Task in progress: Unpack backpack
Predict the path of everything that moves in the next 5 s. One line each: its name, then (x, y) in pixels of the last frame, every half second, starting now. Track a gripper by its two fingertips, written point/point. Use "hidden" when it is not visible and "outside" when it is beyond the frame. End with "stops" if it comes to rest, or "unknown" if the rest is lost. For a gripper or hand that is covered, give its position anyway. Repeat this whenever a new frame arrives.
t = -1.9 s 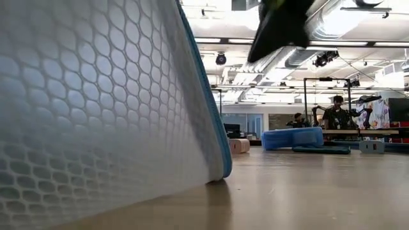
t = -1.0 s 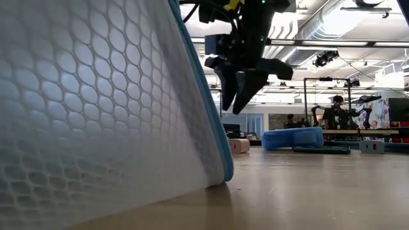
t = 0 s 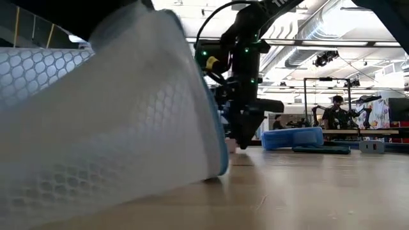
white mesh pouch with blue zipper: (109, 125) (93, 112) (89, 110) (99, 118) (101, 119) (102, 121) (104, 122) (104, 123) (110, 129) (125, 143) (274, 131)
pink USB charger: (225, 146) (222, 146) (222, 146) (221, 146) (223, 146) (224, 146) (225, 146) (225, 146) (241, 140) (281, 123) hidden
black calculator: (61, 188) (45, 179) (45, 179) (51, 180) (54, 180) (56, 180) (58, 180) (58, 180) (58, 180) hidden hidden
robot's left gripper: (167, 47)/(167, 47) (141, 27)/(141, 27) (143, 18)/(143, 18) (155, 38)/(155, 38) (163, 43)/(163, 43) (162, 46)/(162, 46) (163, 50)/(163, 50) (161, 51)/(161, 51) (170, 53)/(170, 53) (219, 79)/(219, 79) (361, 55)/(361, 55)
robot's right gripper: (243, 149)/(238, 147) (247, 138)/(247, 138) (236, 141)/(234, 141) (236, 139)/(226, 135) (236, 153)/(212, 147) (249, 149)/(243, 148) (237, 128)/(225, 129) (230, 150)/(217, 149) (238, 160)/(233, 158) (288, 138)/(281, 135) (329, 105)/(324, 106)

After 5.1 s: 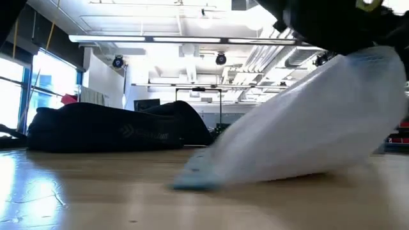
white mesh pouch with blue zipper: (310, 128) (281, 125) (249, 127) (217, 130) (185, 133) (185, 133) (185, 134) stops
pink USB charger: hidden (372, 95) (331, 106) (290, 117) (249, 128) (247, 129) (245, 129) stops
white USB charger: hidden hidden hidden hidden (372, 147) (383, 146) (394, 145) (405, 144) (405, 144) (406, 144) hidden
black calculator: hidden (284, 158) (272, 154) (259, 150) (246, 146) stops
robot's left gripper: (373, 43)/(373, 43) (316, 48)/(316, 48) (335, 20)/(335, 20) (283, 56)/(283, 56) (218, 83)/(218, 83) (213, 88)/(213, 88) (213, 89)/(213, 89) (212, 92)/(212, 92) (214, 93)/(214, 93) (216, 93)/(216, 93) (218, 92)/(218, 92)
robot's right gripper: (340, 104)/(333, 106) (371, 110)/(342, 111) (258, 124)/(255, 114) (293, 99)/(280, 87) (337, 121)/(331, 112) (356, 132)/(364, 123) (382, 150)/(382, 150) (379, 122)/(379, 122) (398, 129)/(398, 129) outside (382, 116)/(382, 116)

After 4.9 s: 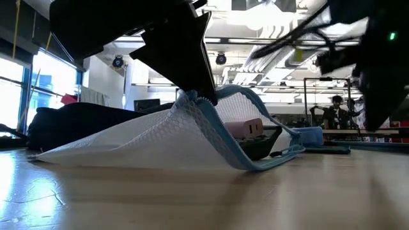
white mesh pouch with blue zipper: (188, 135) (190, 134) (190, 134) (191, 134) (192, 134) (194, 134) (195, 134) (196, 134) (197, 135) (195, 130) (192, 124)
pink USB charger: (243, 129) (246, 129) (246, 129) (246, 129) (248, 129) (249, 129) (251, 129) (252, 129) (253, 129) hidden hidden
black calculator: (243, 144) (245, 144) (245, 144) (245, 144) (247, 144) (249, 144) (251, 144) (251, 144) (252, 144) (247, 148) (240, 153)
robot's left gripper: (217, 93)/(217, 93) (225, 91)/(225, 91) (226, 91)/(226, 91) (227, 91)/(227, 91) (229, 91)/(229, 91) (234, 91)/(234, 91) (234, 91)/(234, 91) (234, 94)/(234, 94) (234, 93)/(234, 93) (236, 85)/(236, 85) (267, 19)/(267, 19)
robot's right gripper: (371, 131)/(371, 131) outside outside outside outside (407, 106)/(407, 106) outside outside outside outside (261, 112)/(251, 104)

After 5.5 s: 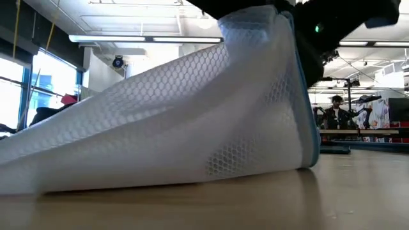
white mesh pouch with blue zipper: (189, 118) (141, 125) (131, 126) (159, 114) (193, 99) (218, 81) (234, 74) (252, 90) (235, 97) (227, 102) (227, 100)
pink USB charger: hidden (226, 127) (226, 127) (237, 122) (251, 115) (218, 110) (167, 117) (187, 133) hidden hidden hidden
white USB charger: hidden (148, 157) (146, 157) (145, 151) (144, 143) (152, 103) (181, 73) (210, 118) hidden hidden hidden
black calculator: (233, 158) (217, 150) (214, 148) (214, 146) (214, 143) (229, 112) (256, 83) (259, 118) (245, 130) (243, 131) (242, 131)
robot's left gripper: (264, 17)/(264, 17) (151, 75)/(151, 75) (135, 75)/(135, 75) (141, 76)/(141, 76) (135, 60)/(135, 60) (131, 8)/(131, 8) (150, 4)/(150, 4) (168, 32)/(168, 31) outside (304, 44)/(320, 41) (288, 38)/(298, 40)
robot's right gripper: (209, 116)/(213, 108) (292, 68)/(261, 68) (318, 144)/(293, 115) (293, 156)/(275, 130) (311, 155)/(309, 154) (331, 40)/(331, 40) outside (328, 54)/(328, 54) (319, 83)/(319, 83) (325, 91)/(325, 91) (325, 91)/(325, 91)

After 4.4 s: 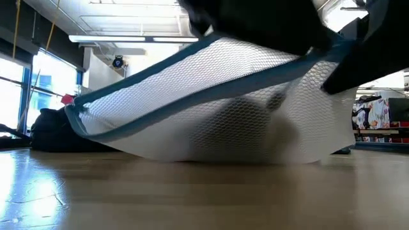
white mesh pouch with blue zipper: (227, 102) (227, 100) (227, 99) (226, 100) (225, 102) (226, 103) (220, 109) (223, 122) (228, 125) (201, 121) (175, 105)
white USB charger: hidden hidden hidden hidden hidden hidden hidden (154, 144) (181, 144) hidden (153, 121)
black calculator: (243, 131) (242, 131) (242, 131) (242, 131) (242, 132) (240, 132) (226, 135) (219, 137) (233, 140) (221, 141) (240, 137)
robot's left gripper: (310, 36)/(329, 28) (293, 34)/(306, 34) (266, 64)/(267, 66) (271, 63)/(272, 63) (297, 76)/(310, 82) (318, 72)/(318, 72) (193, 104)/(193, 104) (50, 80)/(50, 80) (26, 100)/(26, 100) (15, 79)/(15, 79) outside
robot's right gripper: (326, 92)/(326, 92) (325, 91)/(325, 91) (324, 90)/(324, 90) (324, 91)/(324, 91) (324, 92)/(324, 92) (325, 93)/(325, 93) (332, 93)/(332, 93) (350, 128)/(350, 128) (348, 124)/(348, 124) (362, 137)/(348, 127) outside/(378, 95)

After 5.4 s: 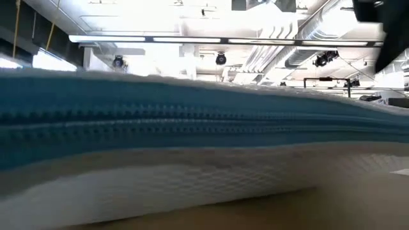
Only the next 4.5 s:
white mesh pouch with blue zipper: (185, 141) (185, 142) (198, 105) (249, 83) (301, 60) (343, 41) (348, 40) (345, 37) (314, 27) (283, 18)
black calculator: (204, 176) (204, 176) hidden hidden hidden (377, 38) (379, 38) (371, 36) (327, 25) (283, 14)
dark navy backpack: hidden hidden hidden hidden hidden (121, 126) (121, 114) (123, 107) (132, 113) (141, 119)
robot's left gripper: outside (150, 104)/(150, 104) (176, 154)/(176, 154) (159, 135)/(159, 135) outside (112, 77)/(112, 80) (107, 130)/(109, 131) (222, 31)/(223, 27) (224, 23)/outside outside
robot's right gripper: outside/(385, 72) (402, 173)/(325, 88) (289, 183)/(255, 119) (260, 176)/(239, 133) (333, 53)/(326, 41) outside outside outside outside outside

